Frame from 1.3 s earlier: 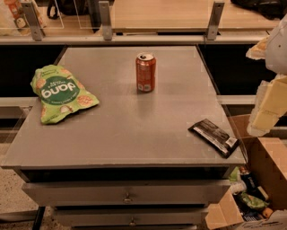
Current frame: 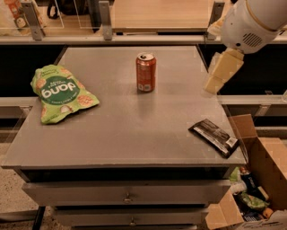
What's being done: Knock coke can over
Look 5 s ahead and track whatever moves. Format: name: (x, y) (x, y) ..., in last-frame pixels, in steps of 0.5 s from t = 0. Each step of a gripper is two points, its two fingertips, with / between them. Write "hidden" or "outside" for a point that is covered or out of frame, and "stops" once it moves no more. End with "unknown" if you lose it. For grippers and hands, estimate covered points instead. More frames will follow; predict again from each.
red coke can: (146, 72) (146, 72) (146, 72) (146, 72) (146, 72) (146, 72) (139, 75) (136, 72) (139, 65) (145, 63) (152, 69)
robot gripper: (206, 93)/(209, 30) (181, 86)/(188, 32) (163, 88)/(173, 42) (153, 92)/(165, 53) (145, 93)/(158, 58) (136, 90)/(148, 61) (128, 83)/(134, 66) (126, 78)/(131, 64) (130, 72)/(133, 59) (138, 74)/(140, 60) (147, 82)/(149, 67)

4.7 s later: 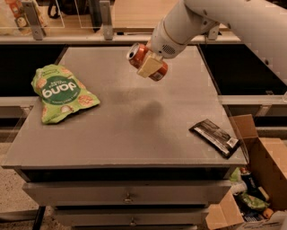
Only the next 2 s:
red coke can: (148, 62) (156, 73) (164, 80) (168, 85) (168, 86)
robot gripper: (141, 75)/(143, 60) (152, 85)/(154, 71) (162, 93)/(163, 78) (169, 100)/(167, 81) (172, 106)/(168, 77)

